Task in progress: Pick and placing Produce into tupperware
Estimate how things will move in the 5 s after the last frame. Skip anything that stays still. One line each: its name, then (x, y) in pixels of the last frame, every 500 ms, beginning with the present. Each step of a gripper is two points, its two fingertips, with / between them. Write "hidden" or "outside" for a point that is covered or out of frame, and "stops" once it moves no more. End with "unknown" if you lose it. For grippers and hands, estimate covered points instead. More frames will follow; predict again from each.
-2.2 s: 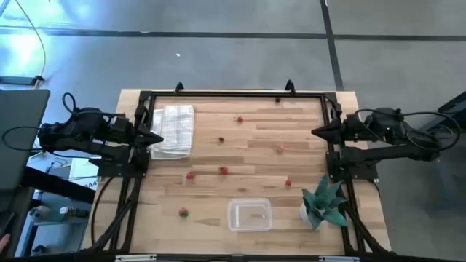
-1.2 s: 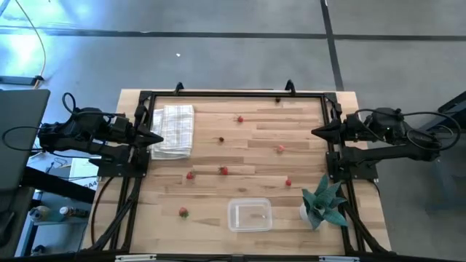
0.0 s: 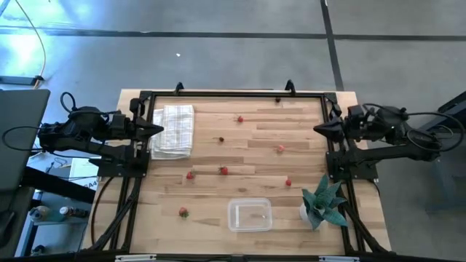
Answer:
green plant in white pot: (321, 205) (321, 205) (321, 205) (321, 205) (321, 205) (321, 205) (322, 204) (324, 203) (326, 201) stops
robot's left gripper: (166, 129)/(166, 129) (169, 125)/(169, 125) (180, 127)/(180, 127) (185, 130)/(185, 130) (190, 132)/(190, 132) (190, 136)/(190, 136) (189, 142)/(189, 142) stops
robot's right gripper: (312, 128)/(312, 128) (312, 127)/(312, 127) (309, 116)/(309, 116) (309, 109)/(309, 109) (296, 101)/(296, 101) (288, 89)/(291, 88) (276, 96)/(279, 94) (276, 98)/(280, 97) (274, 99)/(278, 98) (277, 102)/(281, 101) (275, 99)/(281, 98)

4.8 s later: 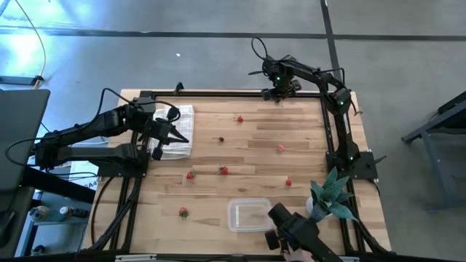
dark blackberry: (277, 100) (277, 100) (277, 100) (277, 100) (277, 100) (277, 100) (277, 100) (277, 98) hidden (282, 143) hidden
robot's right gripper: (277, 101)/(283, 99) (275, 99)/(281, 98) (275, 101)/(281, 100) (275, 103)/(282, 101) (274, 103)/(280, 101) (274, 101)/(280, 100) (275, 101)/(279, 101) (272, 98)/(276, 97) (262, 92)/(266, 90) (255, 129)/(255, 124) (251, 187)/(249, 181)

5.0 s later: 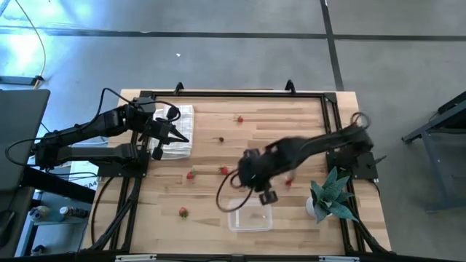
robot's right gripper: (251, 187)/(249, 181) (240, 205)/(239, 199) (238, 217)/(239, 212) (241, 216)/(241, 211) (240, 217)/(240, 211) (239, 217)/(239, 210) (235, 217)/(236, 210) (242, 190)/(243, 182) (272, 137)/(277, 132) (284, 143)/(290, 140) (281, 150)/(287, 148)

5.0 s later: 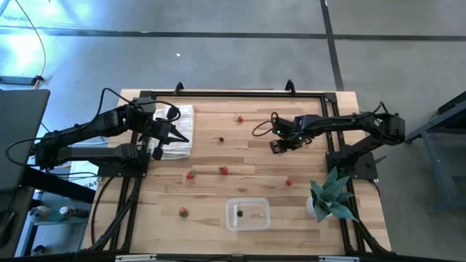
pink raspberry: hidden (280, 148) (280, 148) (280, 148) (280, 148) (280, 148) hidden (253, 165) hidden hidden hidden
robot's right gripper: (281, 150)/(287, 148) (278, 149)/(286, 147) (277, 151)/(285, 149) (276, 149)/(284, 147) (278, 149)/(284, 147) (278, 149)/(284, 148) (262, 140)/(267, 137) (249, 159)/(251, 152) (251, 212)/(252, 205) (250, 221)/(250, 214) (246, 217)/(247, 210)

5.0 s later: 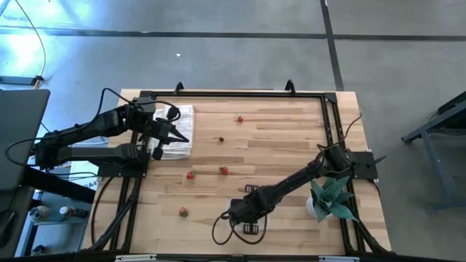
robot's right gripper: (246, 217)/(247, 210) (246, 217)/(247, 211) (246, 217)/(246, 210) (244, 216)/(245, 209) (240, 214)/(240, 207) (240, 215)/(240, 208) (239, 216)/(240, 209) (238, 216)/(239, 206) (235, 213)/(236, 203) (247, 178)/(251, 167) (277, 171)/(284, 165)

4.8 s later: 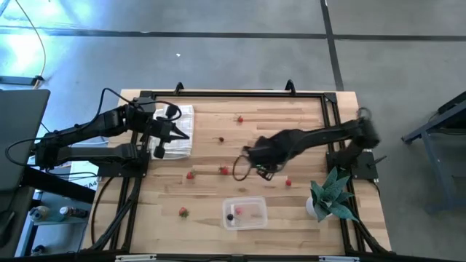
robot's right gripper: (270, 162)/(276, 153) (285, 178)/(293, 174) (285, 183)/(292, 179) (286, 187)/(293, 183) (285, 186)/(292, 181) (286, 184)/(292, 180) (286, 181)/(291, 178) (285, 181)/(290, 178) (285, 181)/(290, 178) (286, 181)/(290, 179) (272, 175)/(275, 172)

